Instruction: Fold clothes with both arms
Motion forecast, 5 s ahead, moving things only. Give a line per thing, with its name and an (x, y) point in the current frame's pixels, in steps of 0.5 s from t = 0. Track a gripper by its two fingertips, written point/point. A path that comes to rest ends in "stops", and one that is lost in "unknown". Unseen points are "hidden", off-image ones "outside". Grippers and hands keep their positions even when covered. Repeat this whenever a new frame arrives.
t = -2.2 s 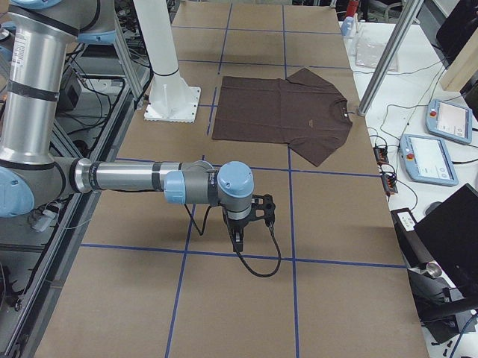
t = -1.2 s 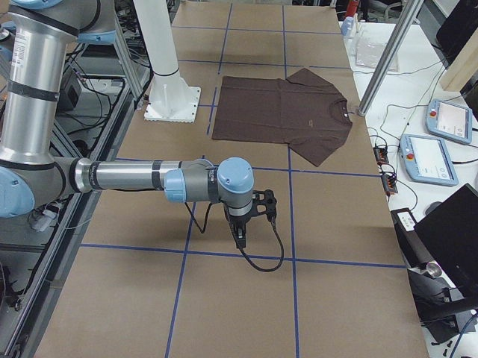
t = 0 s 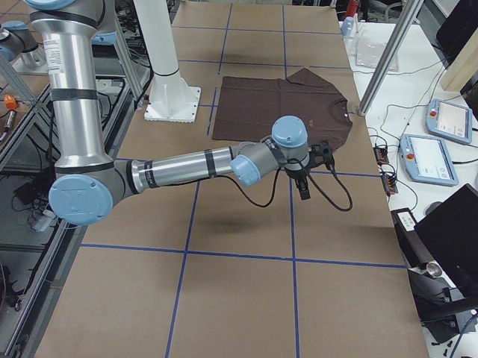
robot's right gripper: (298, 172)/(305, 194) (310, 138)/(314, 156) (317, 143)/(319, 158) (314, 155)/(316, 168) (314, 156)/(316, 168) (315, 158)/(316, 169) (315, 157)/(316, 168) (315, 158)/(316, 168) (315, 159)/(316, 168) (317, 161)/(317, 161) (320, 147)/(320, 147)

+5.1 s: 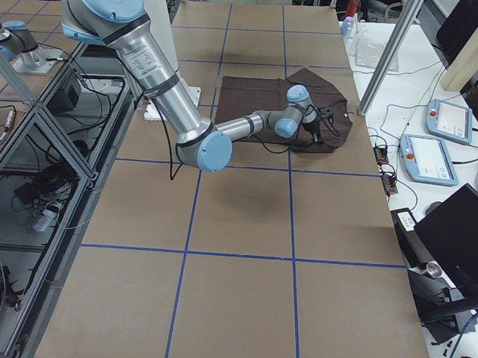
robot's left gripper: outside outside outside outside outside/(283, 2) (291, 15)/(288, 19) (298, 44)/(299, 46) (304, 59)/(305, 62) (303, 66)/(304, 69) stops
robot's right gripper: (320, 144)/(320, 144) (316, 125)/(316, 126) (312, 123)/(312, 125) (315, 113)/(316, 124) (317, 115)/(321, 128) (313, 119)/(319, 133) (313, 120)/(318, 135) stops

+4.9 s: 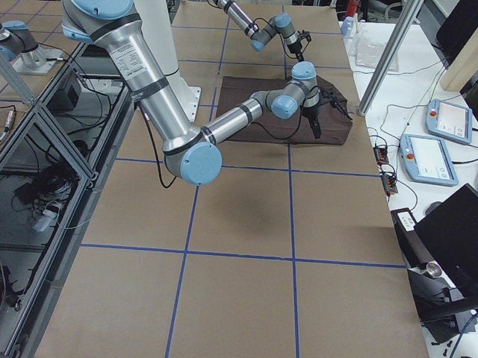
robot's left gripper: (304, 68)/(305, 71) (304, 69)/(305, 71) (304, 69)/(305, 72) (304, 69)/(305, 71) (304, 70)/(305, 72) (304, 71)/(304, 72) (307, 71)/(307, 72) (307, 78)/(307, 78) (306, 85)/(306, 85) (305, 85)/(306, 89) (295, 75)/(297, 82)
robot's right gripper: (312, 124)/(317, 138) (311, 124)/(317, 138) (311, 124)/(317, 139) (311, 124)/(317, 139) (311, 124)/(317, 139) (311, 124)/(317, 138) (311, 124)/(316, 139) (311, 124)/(316, 139) (311, 124)/(316, 139) (311, 124)/(316, 139) (300, 120)/(304, 135)

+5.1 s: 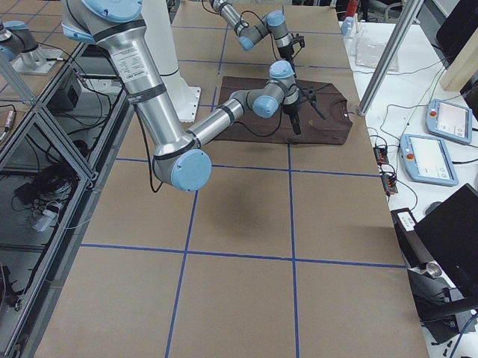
robot's left gripper: (294, 74)/(295, 80) (269, 68)/(267, 73) (246, 68)/(244, 74) (228, 72)/(227, 76) (225, 74)/(224, 78) (224, 76)/(224, 79) stops
robot's right gripper: (297, 119)/(300, 134) (260, 114)/(260, 129) (233, 118)/(230, 134) (227, 120)/(224, 135) (227, 120)/(224, 135) (228, 119)/(224, 134) (228, 119)/(224, 134) (228, 119)/(224, 134) (228, 119)/(224, 134) (227, 120)/(223, 134) (222, 123)/(217, 133)

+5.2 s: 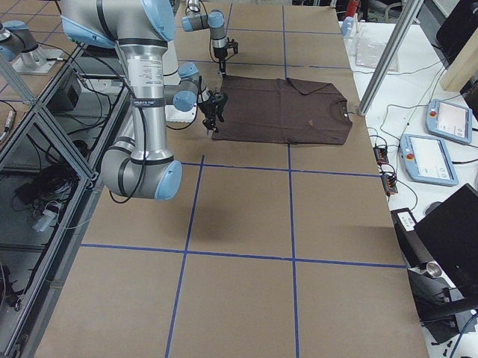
dark brown T-shirt: (282, 111) (282, 111) (282, 111) (282, 111) (282, 111) (276, 110) (268, 107) (259, 105) (263, 106) (269, 107) (271, 108)
robot's left gripper: (224, 78)/(224, 79) (224, 79)/(224, 79) (224, 79)/(224, 79) (224, 79)/(224, 79) (224, 79)/(224, 79) (224, 79)/(224, 79) (219, 68)/(219, 68) (208, 42)/(208, 42) (224, 41)/(224, 41) (249, 44)/(249, 44) (267, 53)/(267, 53)
robot's right gripper: (220, 125)/(215, 134) (219, 129)/(215, 137) (218, 132)/(215, 139) (218, 133)/(214, 140) (218, 134)/(214, 140) (217, 136)/(217, 137) (215, 123)/(215, 123) (198, 100)/(198, 101) (217, 95)/(217, 95) (245, 95)/(244, 95) (270, 109)/(270, 110)

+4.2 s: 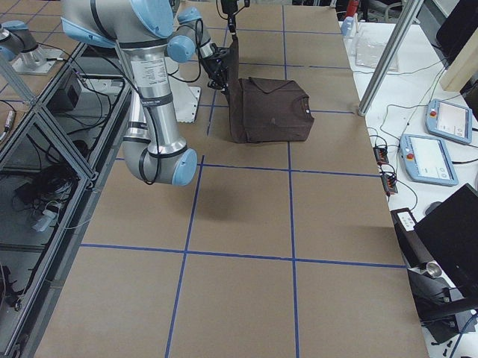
robot's left gripper: (238, 41)/(238, 41) (257, 48)/(257, 48) (275, 58)/(275, 58) (286, 70)/(287, 71) (290, 75)/(290, 75) (290, 74)/(290, 76) (284, 67)/(284, 74) (261, 69)/(260, 76) (246, 78)/(245, 84) (245, 82)/(245, 82) (259, 71)/(259, 71)
robot's right gripper: (231, 94)/(230, 94) (257, 100)/(257, 101) (279, 118)/(279, 118) (293, 129)/(293, 129) (295, 134)/(295, 135) (294, 138)/(294, 139) (294, 133)/(292, 141) (285, 120)/(284, 133) stops

